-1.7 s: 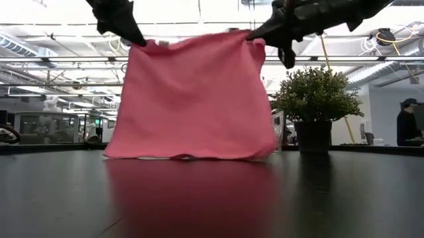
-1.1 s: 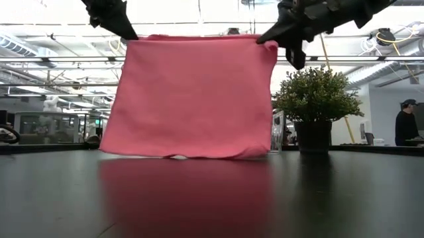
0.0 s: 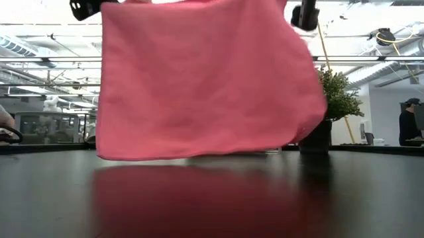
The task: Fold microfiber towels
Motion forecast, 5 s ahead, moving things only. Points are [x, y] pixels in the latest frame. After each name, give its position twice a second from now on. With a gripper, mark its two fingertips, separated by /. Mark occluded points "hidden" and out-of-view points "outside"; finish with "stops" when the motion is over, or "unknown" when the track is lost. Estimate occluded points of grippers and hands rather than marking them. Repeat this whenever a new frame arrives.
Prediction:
pink microfiber towel: [205, 76] [220, 75] [208, 79] [158, 93] [179, 73] [199, 54] [195, 80] [188, 135] [189, 150] [177, 156] [172, 159]
left gripper: [120, 5]/[123, 3] outside outside outside outside outside outside [108, 71]/[112, 70] [130, 111]/[134, 109] [134, 121]/[138, 120] [108, 121]/[117, 120]
right gripper: outside outside outside outside outside outside outside [282, 100]/[287, 102] [271, 123]/[275, 125] [265, 124]/[271, 128] outside

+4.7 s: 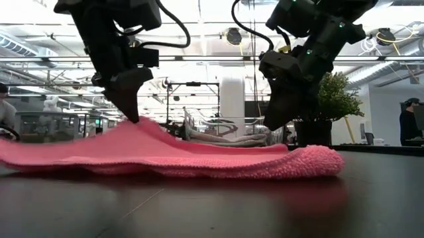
left gripper: [133, 123]/[138, 122] [92, 119]/[102, 119] [50, 115]/[67, 116] [0, 108]/[18, 109] [5, 105]/[30, 109] [1, 106]/[16, 109] [0, 104]/[2, 106] [4, 88]/[24, 92] [4, 97]/[27, 100] [2, 123]/[12, 125] [0, 145]/[1, 147]
right gripper: [265, 126]/[272, 130] outside outside outside [246, 86]/[254, 88] [252, 85]/[260, 87] [269, 90]/[277, 93] [274, 92]/[283, 94] [277, 96]/[286, 98] [281, 104]/[291, 106] [288, 115]/[298, 116]

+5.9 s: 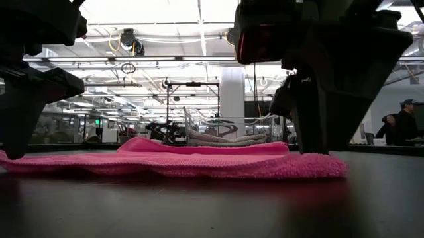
pink microfiber towel: [177, 161] [178, 161] [178, 161] [178, 161] [175, 154] [173, 148] [176, 147] [181, 149] [192, 143] [188, 146] [186, 149]
left gripper: [0, 155]/[15, 159] [0, 155]/[17, 159] [0, 152]/[26, 157] [8, 153]/[24, 155] [26, 142]/[39, 143] [45, 130]/[53, 130] [75, 128]/[80, 127] [104, 131]/[109, 131] [115, 131]/[120, 130] [120, 130]/[125, 130] [125, 132]/[130, 131]
right gripper: [314, 159]/[336, 152] [318, 161]/[346, 151] [319, 161]/[355, 152] [318, 158]/[342, 159] [305, 140]/[321, 141] [291, 122]/[301, 123] [272, 120]/[278, 122] [261, 128]/[266, 129] [260, 110]/[264, 111] [263, 124]/[268, 126] [266, 133]/[271, 134]

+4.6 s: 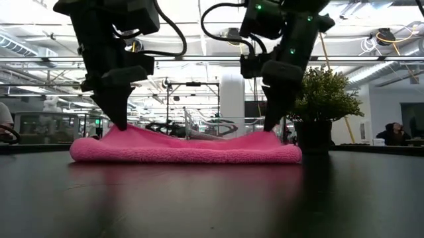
left gripper: [121, 130]/[126, 130] [126, 132]/[131, 132] [109, 131]/[119, 132] [132, 126]/[145, 131] [150, 125]/[164, 132] [162, 130]/[176, 135] [156, 142]/[169, 147] [144, 150]/[157, 155] [140, 151]/[154, 155] [132, 154]/[146, 157] [114, 152]/[131, 154]
right gripper: [264, 130]/[269, 132] [266, 134]/[271, 135] [261, 124]/[268, 126] [231, 113]/[237, 116] [204, 123]/[208, 127] [187, 141]/[191, 146] [188, 141]/[191, 145] [189, 149]/[193, 152] [192, 152]/[197, 154] [197, 152]/[201, 154] [196, 152]/[201, 154]

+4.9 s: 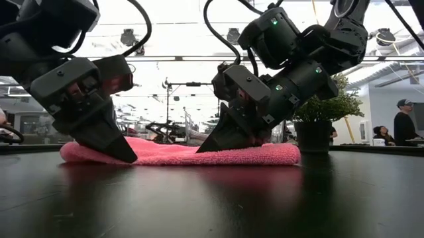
pink microfiber towel: [180, 152] [178, 151] [182, 152] [184, 152] [187, 153] stops
left gripper: [121, 157]/[135, 161] [87, 132]/[115, 126] [101, 157]/[113, 159] [103, 157]/[116, 159] [105, 157]/[117, 159] [105, 156]/[118, 158] [106, 153]/[119, 157] [107, 151]/[121, 155] [118, 125]/[130, 128] [124, 127]/[136, 130] [128, 128]/[140, 131]
right gripper: [196, 152]/[201, 154] [197, 151]/[202, 153] [204, 152]/[209, 154] [227, 133]/[232, 136] [243, 124]/[248, 128] [242, 146]/[246, 149] [267, 131]/[273, 134] [291, 116]/[299, 120] [291, 116]/[300, 120] [296, 125]/[310, 139] [295, 133]/[314, 153]

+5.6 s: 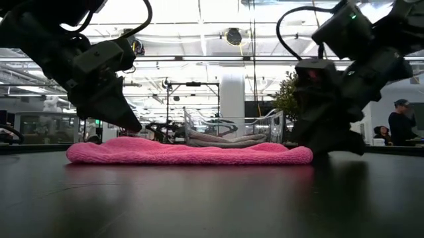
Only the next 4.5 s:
pink microfiber towel: [188, 153] [186, 153] [186, 153] [187, 152] [221, 153] [221, 153] [219, 149] [217, 145] [214, 140] [210, 135]
left gripper: [129, 129]/[140, 131] [123, 135]/[134, 138] [123, 135]/[134, 138] [117, 138]/[129, 140] [112, 142]/[123, 145] [129, 128]/[140, 130] [127, 136]/[139, 137] [126, 144]/[138, 145] [125, 149]/[137, 150] [126, 149]/[138, 150]
right gripper: [289, 137]/[309, 156] [268, 142]/[303, 159] [274, 149]/[298, 158] [276, 153]/[285, 155] [307, 154]/[313, 155] [307, 154]/[313, 155] [293, 135]/[299, 136] [279, 116]/[285, 117] [265, 98]/[271, 99] [251, 82]/[257, 84]

